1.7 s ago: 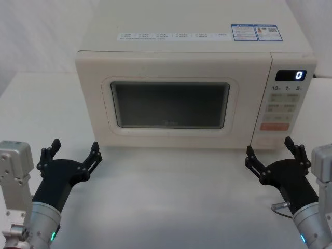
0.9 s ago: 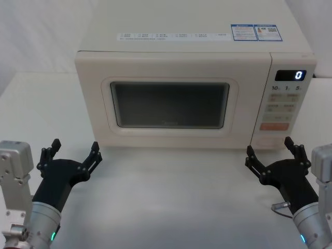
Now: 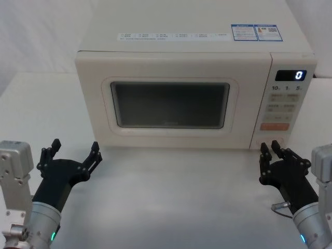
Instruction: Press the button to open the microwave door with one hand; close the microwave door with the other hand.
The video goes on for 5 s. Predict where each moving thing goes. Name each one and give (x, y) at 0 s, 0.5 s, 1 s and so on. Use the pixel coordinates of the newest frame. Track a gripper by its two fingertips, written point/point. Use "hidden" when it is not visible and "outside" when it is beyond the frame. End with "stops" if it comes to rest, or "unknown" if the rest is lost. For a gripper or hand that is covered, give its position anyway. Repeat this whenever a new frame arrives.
right gripper: (264, 144)/(274, 142) (267, 145)/(275, 143) (270, 146)/(276, 145) (271, 148)/(275, 147) (268, 149)/(272, 149) (267, 148)/(271, 148) (269, 143)/(272, 142) (268, 142)/(272, 141) (265, 141)/(269, 141) (264, 140)/(268, 140) (263, 138)/(267, 138)

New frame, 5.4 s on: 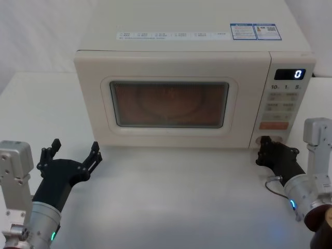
cream microwave door: (172, 100) (166, 135) (119, 154) (104, 153) stops
right gripper: (263, 137)/(267, 137) (262, 137)/(267, 137) (267, 139)/(271, 138) (269, 140)/(273, 139) (268, 144)/(272, 143) (265, 148)/(270, 148) (282, 147)/(286, 146) (300, 143)/(305, 142) (312, 140)/(316, 139) (314, 139)/(320, 137) (303, 138)/(325, 135)

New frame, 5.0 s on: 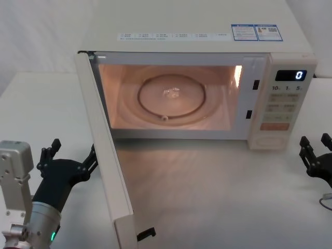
cream microwave door: (106, 153) (106, 153) (106, 153) (106, 153) (106, 153) (106, 153) (106, 153) (107, 153) (111, 153) (126, 153) (148, 148)
left gripper: (58, 141)/(95, 143) (58, 141)/(95, 143) (58, 141)/(95, 143) (60, 140)/(93, 143) (66, 141)/(86, 143) (72, 143)/(79, 144) (76, 139)/(80, 140) (80, 129)/(85, 130) (85, 119)/(89, 121) (93, 115)/(98, 117) (125, 119)/(130, 122)
right gripper: (303, 138)/(325, 135) (296, 140)/(331, 134) stops

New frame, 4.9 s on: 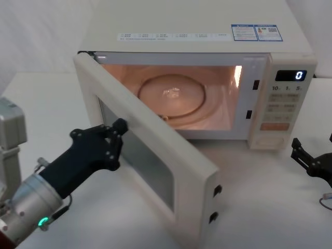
cream microwave door: (146, 149) (154, 143) (163, 136) (170, 127) (173, 116) (174, 109) (174, 106) (174, 103) (173, 100) stops
left gripper: (120, 120)/(125, 122) (144, 117)/(149, 119) (168, 114)/(173, 116) (189, 107)/(194, 109) (194, 92)/(199, 94) (205, 83)/(209, 85) (208, 79)/(212, 80) (208, 74)/(212, 76) (208, 70)/(212, 72) (222, 95)/(226, 96) (202, 116)/(207, 117)

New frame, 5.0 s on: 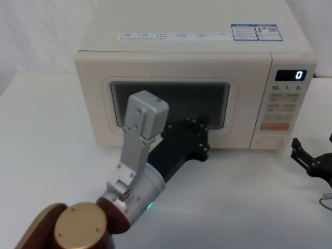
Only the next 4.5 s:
left gripper: (202, 116)/(207, 117) (159, 128)/(163, 129) (114, 135)/(118, 136) (72, 140)/(76, 141) (69, 147)/(73, 147) (64, 145)/(79, 147) (58, 144)/(85, 147) (53, 144)/(91, 148) stops

